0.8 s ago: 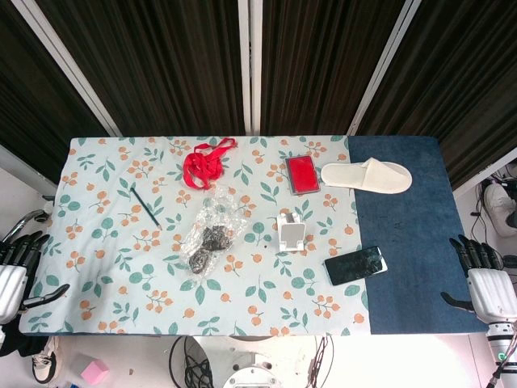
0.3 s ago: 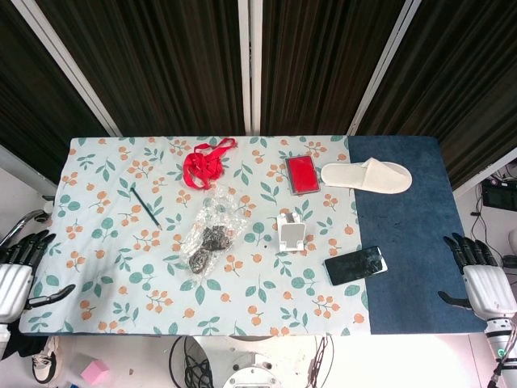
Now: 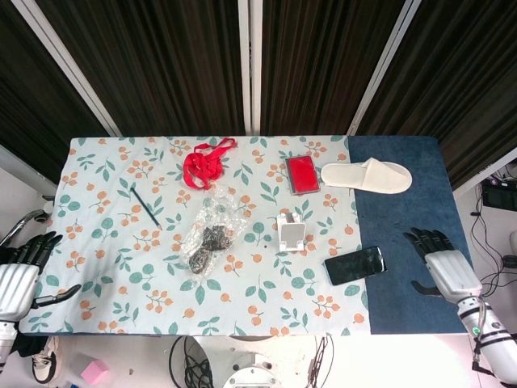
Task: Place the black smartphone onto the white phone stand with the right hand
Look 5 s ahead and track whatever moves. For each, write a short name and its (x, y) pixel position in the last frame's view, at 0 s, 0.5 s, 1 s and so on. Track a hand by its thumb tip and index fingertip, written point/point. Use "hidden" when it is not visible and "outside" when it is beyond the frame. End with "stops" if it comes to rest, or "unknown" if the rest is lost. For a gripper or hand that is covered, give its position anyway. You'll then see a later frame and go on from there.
black smartphone: (355, 266) (355, 266) (355, 266) (355, 266) (355, 266) (355, 264) (353, 254) (338, 231) (309, 217) (300, 224) (298, 228)
left robot hand: (80, 286)/(62, 235) (82, 286)/(64, 236) (84, 287)/(67, 238) (82, 286)/(66, 238) (82, 285)/(65, 237) (82, 286)/(66, 238) (81, 286)/(65, 238) (78, 286)/(61, 237) (74, 286)/(56, 239) (72, 285)/(54, 239) (69, 286)/(52, 240)
right robot hand: (412, 282)/(404, 234) (376, 280)/(354, 236) (372, 282)/(351, 246) (367, 278)/(351, 247) (365, 277)/(351, 248) (365, 275)/(351, 247) (364, 266)/(350, 237) (352, 241)/(331, 219) (330, 217)/(292, 214) (317, 217)/(282, 210) (315, 221)/(280, 215)

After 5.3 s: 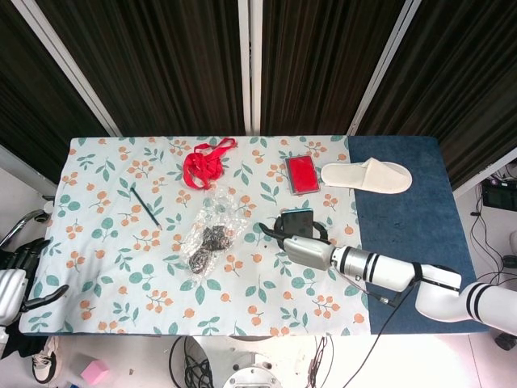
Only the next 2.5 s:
right robot hand: (314, 223)/(279, 218) (312, 226)/(279, 220) (313, 226)/(281, 219) (313, 223)/(276, 219) (314, 224)/(264, 226) (326, 226)/(291, 212)

